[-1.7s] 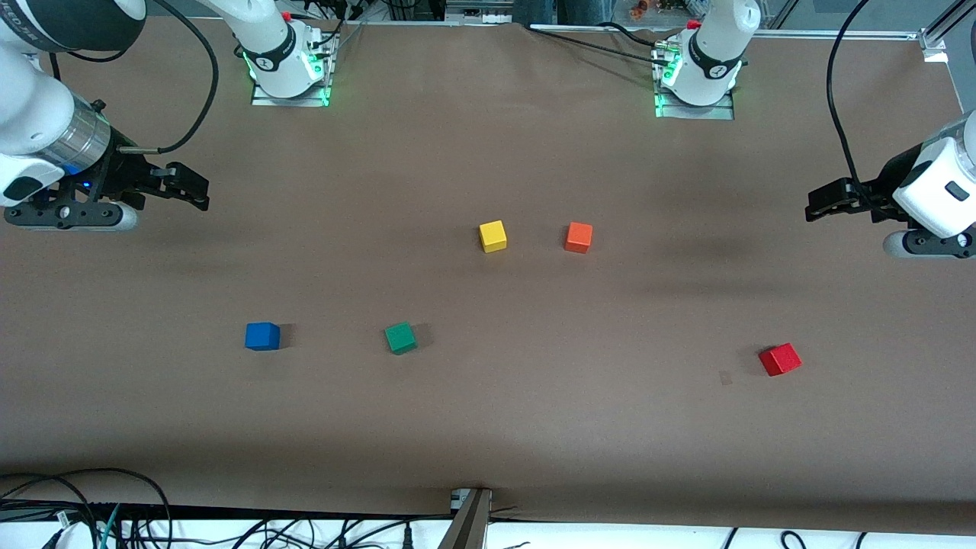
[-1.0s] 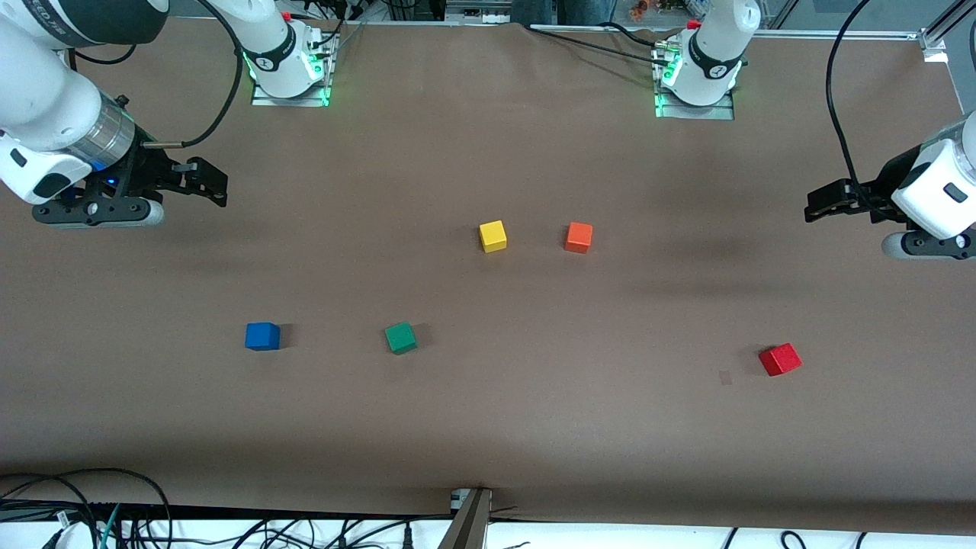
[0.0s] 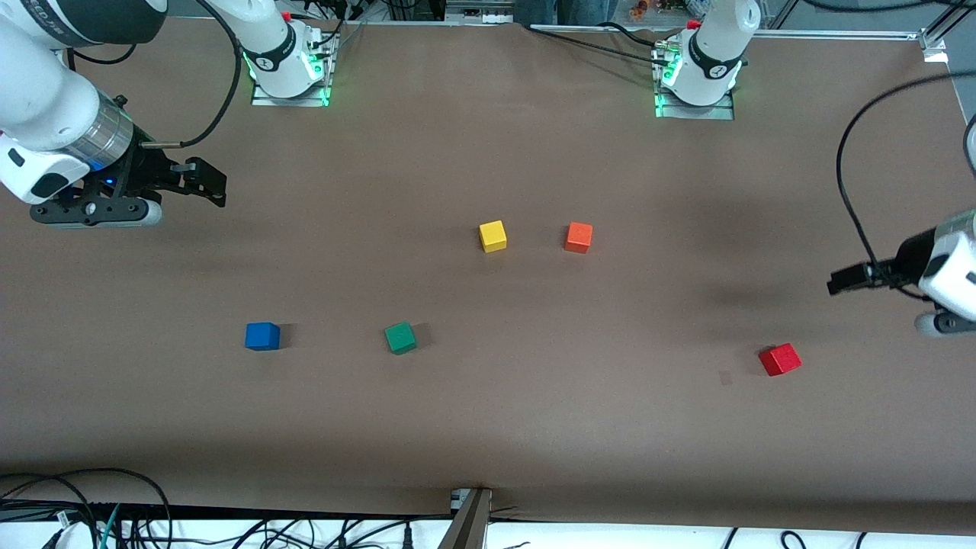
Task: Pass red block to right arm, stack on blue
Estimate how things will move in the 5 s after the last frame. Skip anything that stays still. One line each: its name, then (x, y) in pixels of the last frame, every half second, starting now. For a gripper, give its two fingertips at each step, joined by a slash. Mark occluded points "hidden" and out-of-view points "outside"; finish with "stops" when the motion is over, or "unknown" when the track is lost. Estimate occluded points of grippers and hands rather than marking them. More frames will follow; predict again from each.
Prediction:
red block: (779, 360) (779, 360) (779, 360) (779, 361) (779, 362) (767, 361) (726, 349) (653, 320) (586, 298) (527, 282) (467, 266)
robot's left gripper: (831, 289)/(885, 283) (803, 343)/(847, 333) (779, 366)/(817, 354) (765, 365)/(801, 353) (765, 366)/(791, 357) (754, 368)/(777, 366) (715, 339)/(740, 352) (642, 306)/(663, 329) (567, 269)/(580, 301) (495, 259)/(501, 294) (461, 244)/(463, 281)
robot's right gripper: (160, 204)/(220, 203) (160, 204)/(220, 203) (160, 205)/(220, 203) (160, 205)/(220, 203) (160, 205)/(219, 204) (155, 211)/(216, 210) (178, 255)/(236, 253) (225, 251)/(279, 245) (270, 237)/(317, 221) (329, 229)/(353, 219) (360, 252)/(343, 262)

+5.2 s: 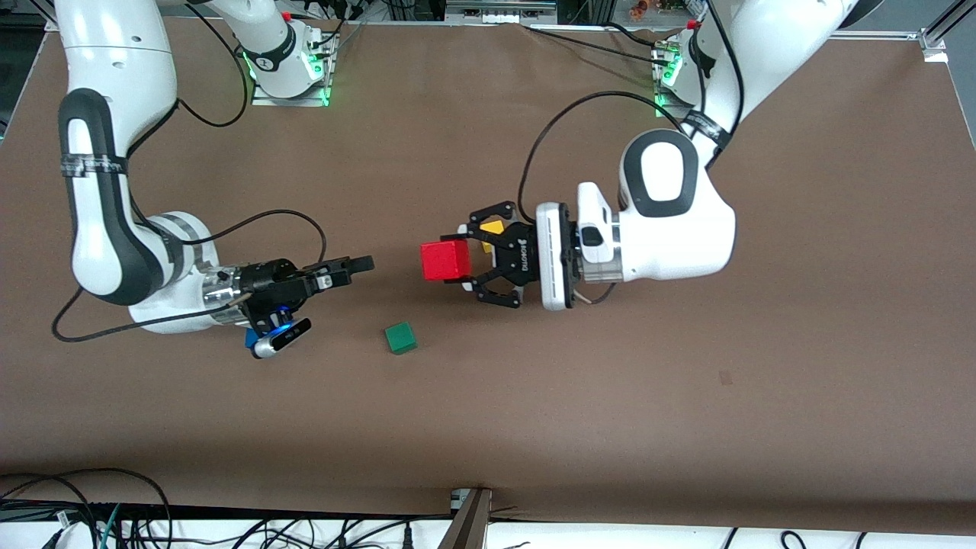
red block: (445, 261) (427, 268) (415, 268) (404, 269) (397, 269) (394, 267) (392, 265) (391, 265) (388, 263) (381, 261) (357, 269)
robot's left gripper: (441, 240)/(444, 277) (422, 247)/(427, 283) (410, 249)/(416, 285) (403, 259)/(409, 294) (387, 246)/(394, 282) (387, 247)/(394, 282) (386, 247)/(394, 283) (386, 247)/(393, 283) (384, 245)/(391, 281) (375, 242)/(382, 278) (387, 245)/(398, 296)
robot's right gripper: (375, 261)/(355, 274) (407, 260)/(389, 274) (406, 265)/(385, 280) (413, 267)/(393, 282) (414, 271)/(395, 285) (403, 273)/(384, 287) (403, 274)/(387, 286) (403, 275)/(390, 284) (400, 273)/(387, 283) (391, 271)/(378, 279) (369, 281)/(353, 289)

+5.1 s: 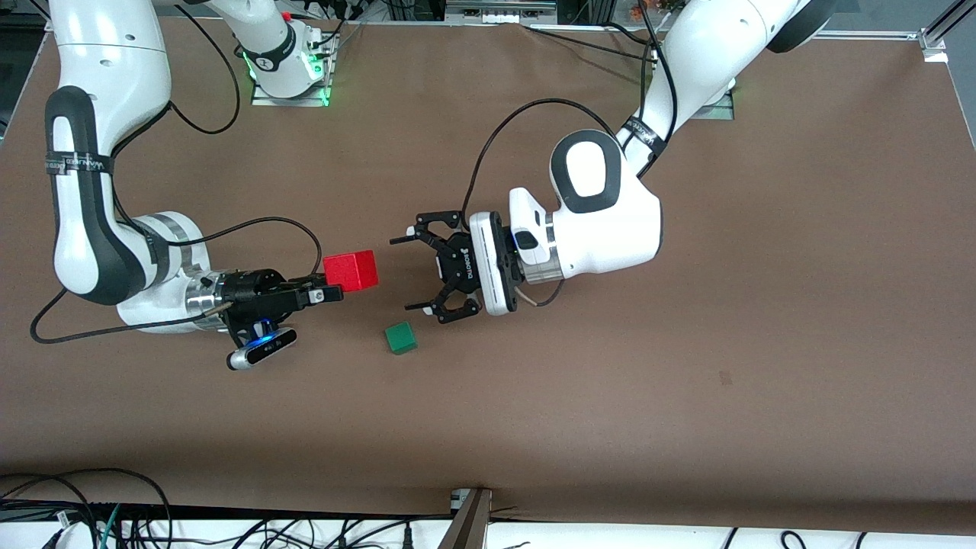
red block: (351, 271) (344, 269) (310, 266) (263, 276) (244, 302) (229, 324) (230, 333) (236, 337) (245, 337) stops
robot's left gripper: (392, 245)/(405, 303) (447, 275)/(459, 331) (528, 293)/(540, 342) (625, 289)/(637, 332) (755, 279)/(781, 326) (893, 240)/(945, 286) (872, 242)/(936, 258) (839, 209)/(901, 210) (835, 211)/(895, 212) stops
robot's right gripper: (364, 282)/(347, 291) (356, 281)/(344, 287) (310, 284)/(312, 283) (252, 293)/(267, 287) (210, 321)/(234, 315) (214, 341)/(239, 336) (209, 347)/(234, 346) (221, 352)/(246, 352) (227, 353)/(252, 353) (229, 347)/(253, 347) (232, 345)/(257, 345)

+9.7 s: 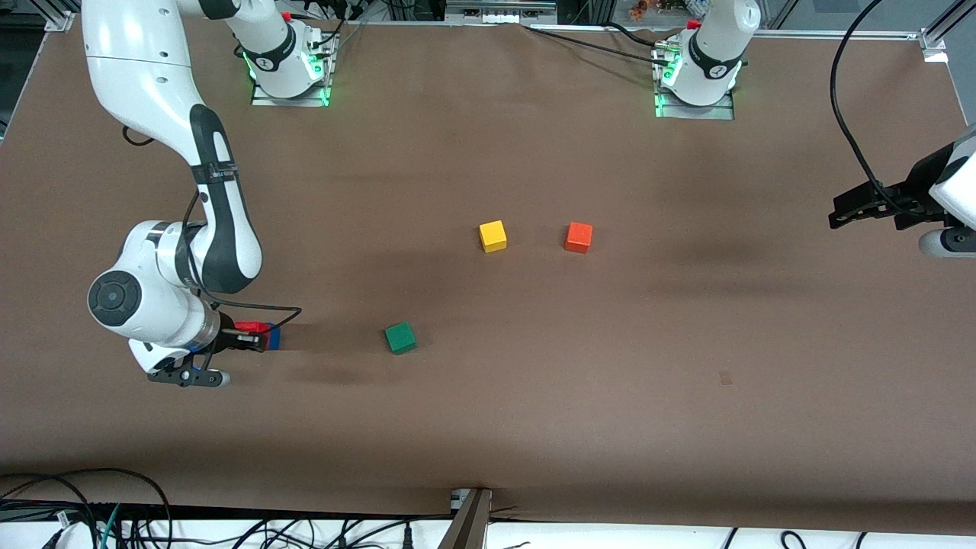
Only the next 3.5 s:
robot's right gripper: (234, 346)/(259, 348) (229, 345)/(262, 349) (217, 348)/(260, 353) (204, 342)/(249, 347) (176, 291)/(228, 294) (90, 198)/(149, 202) (95, 188)/(153, 191) (97, 187)/(158, 191)

